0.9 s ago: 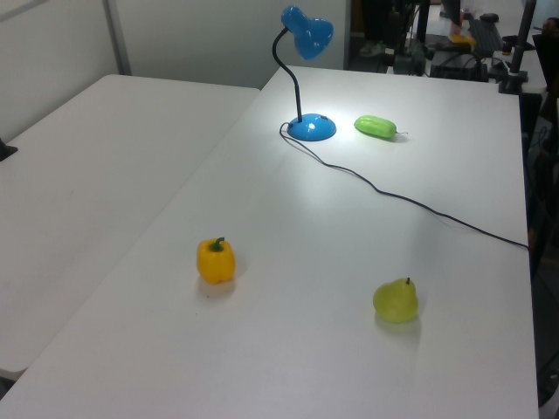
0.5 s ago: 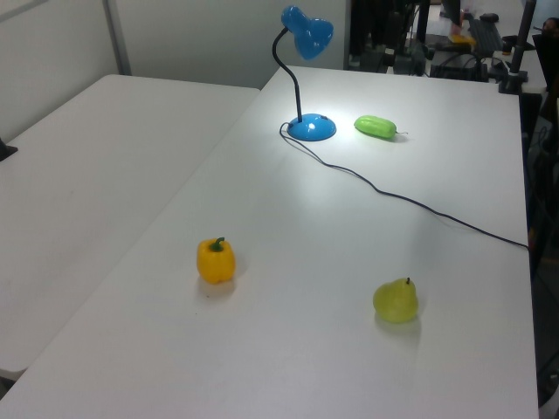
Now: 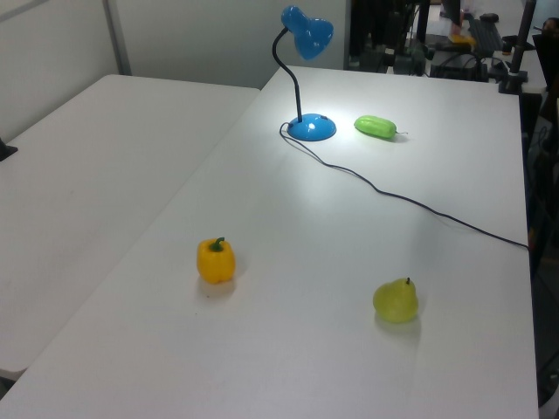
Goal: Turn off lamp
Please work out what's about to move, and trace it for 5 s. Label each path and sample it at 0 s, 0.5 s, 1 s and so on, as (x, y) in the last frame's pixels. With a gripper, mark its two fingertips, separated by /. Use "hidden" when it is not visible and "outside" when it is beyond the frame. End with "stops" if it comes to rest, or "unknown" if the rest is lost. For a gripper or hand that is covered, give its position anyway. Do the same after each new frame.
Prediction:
gripper: (397, 51)/(387, 65) (395, 57)/(388, 67) (391, 64)/(390, 65) (398, 76)/(398, 76) (394, 80)/(394, 80) (378, 77)/(377, 77) (363, 81)/(362, 81) (347, 93)/(346, 93) (324, 101)/(324, 101) (319, 108)/(319, 108) (320, 113)/(320, 113)

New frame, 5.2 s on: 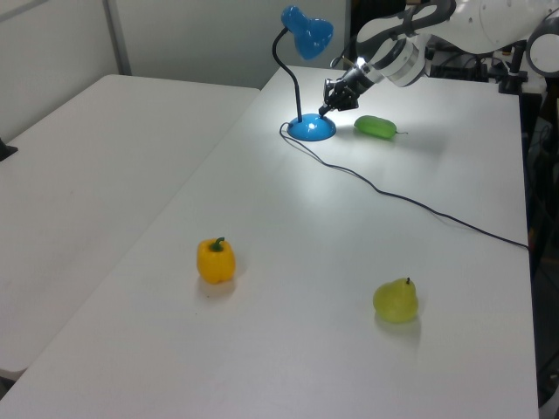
gripper: (321, 114)/(320, 114) (322, 115)/(321, 115) (323, 116)/(323, 116) (323, 116)/(323, 116) (325, 117)/(325, 117) (329, 119)/(329, 119) (346, 113)/(346, 113) (394, 112)/(386, 116) (444, 61)/(428, 65) (449, 19)/(427, 22) (418, 35)/(401, 45)

